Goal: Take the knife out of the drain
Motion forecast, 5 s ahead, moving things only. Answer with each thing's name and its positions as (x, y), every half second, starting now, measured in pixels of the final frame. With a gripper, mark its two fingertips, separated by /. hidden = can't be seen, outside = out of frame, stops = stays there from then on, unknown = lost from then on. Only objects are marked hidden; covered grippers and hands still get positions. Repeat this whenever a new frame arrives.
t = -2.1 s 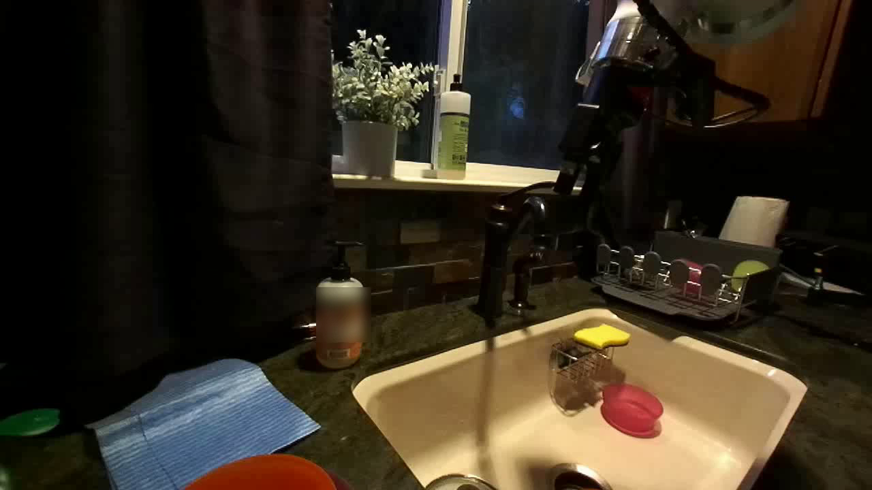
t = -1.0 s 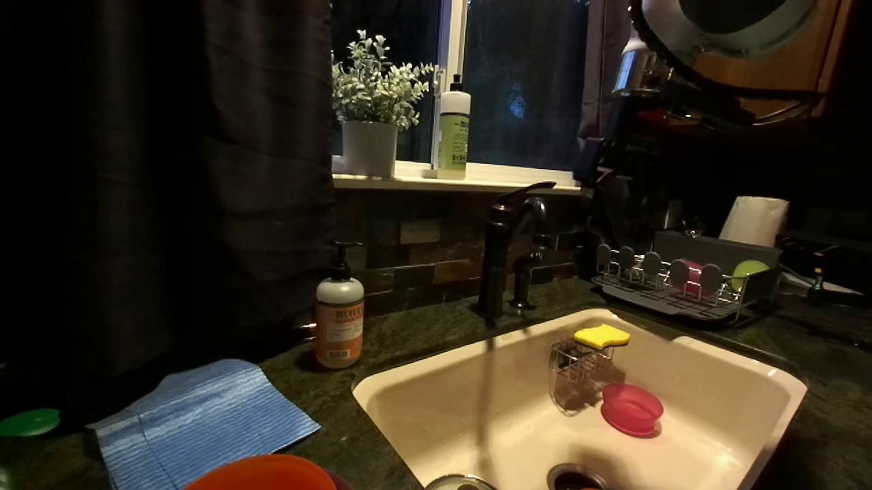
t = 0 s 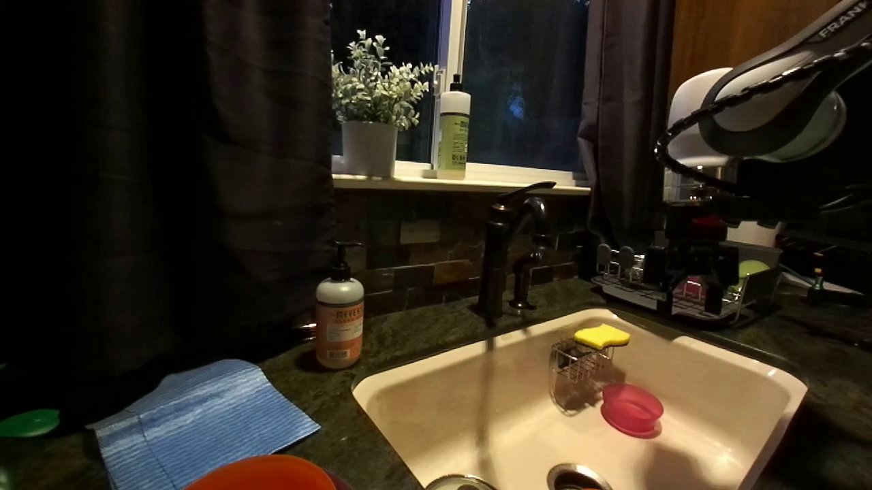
gripper: (712, 311)/(667, 315) (699, 328)/(658, 331) (703, 347)/(661, 351) (680, 379)/(637, 384) (672, 389)/(630, 394) (675, 419)/(628, 422) (667, 456)/(617, 456) (647, 465)/(599, 464) (625, 470)/(575, 462) (619, 485)/(567, 472) outside/(565, 487)

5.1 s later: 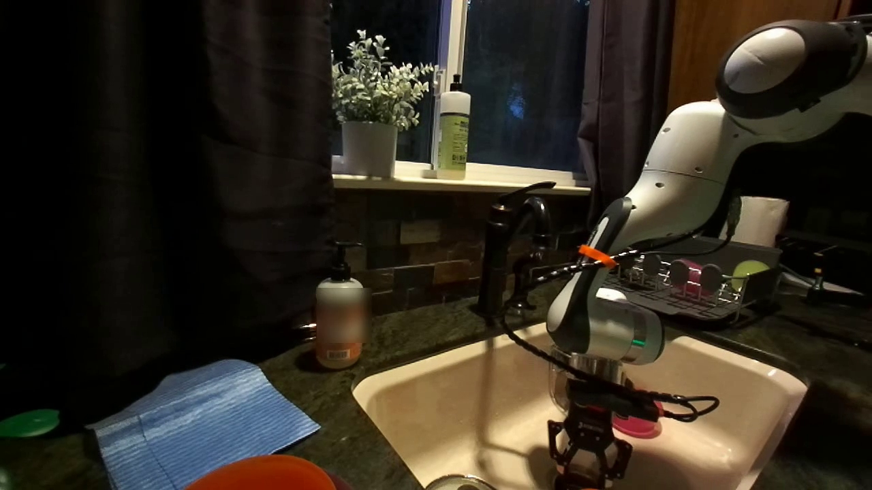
yellow plastic knife: hidden hidden hidden hidden (548, 456) (549, 449) (559, 441) (555, 442) (568, 459) (573, 465) (574, 465)
gripper: outside/(566, 488) outside outside (561, 460)/(559, 459) (555, 435)/(553, 434) (558, 436)/(557, 436) (565, 429)/(564, 428) (556, 422)/(553, 421) (557, 419)/(528, 413) (565, 418)/(519, 406) (605, 411)/(558, 410)

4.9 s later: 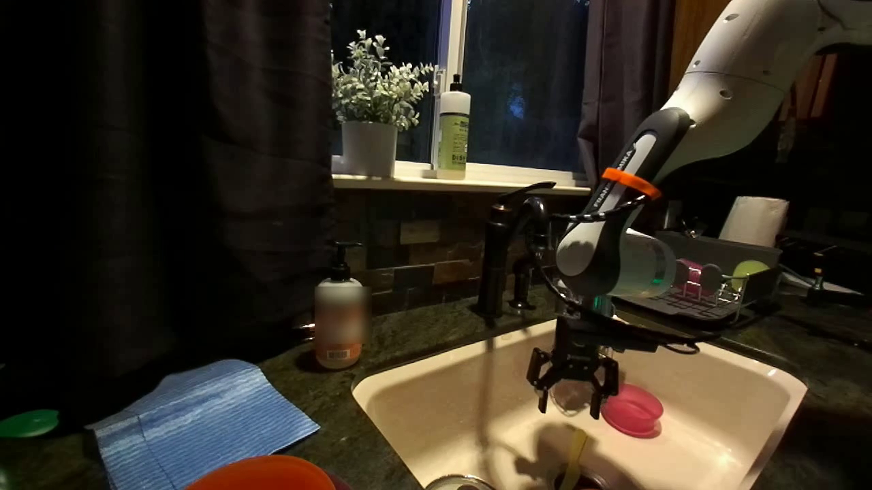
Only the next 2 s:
gripper: (592, 416)/(545, 411) (635, 400)/(597, 408) (658, 383)/(638, 402) (666, 342)/(649, 361) (662, 306)/(643, 322)

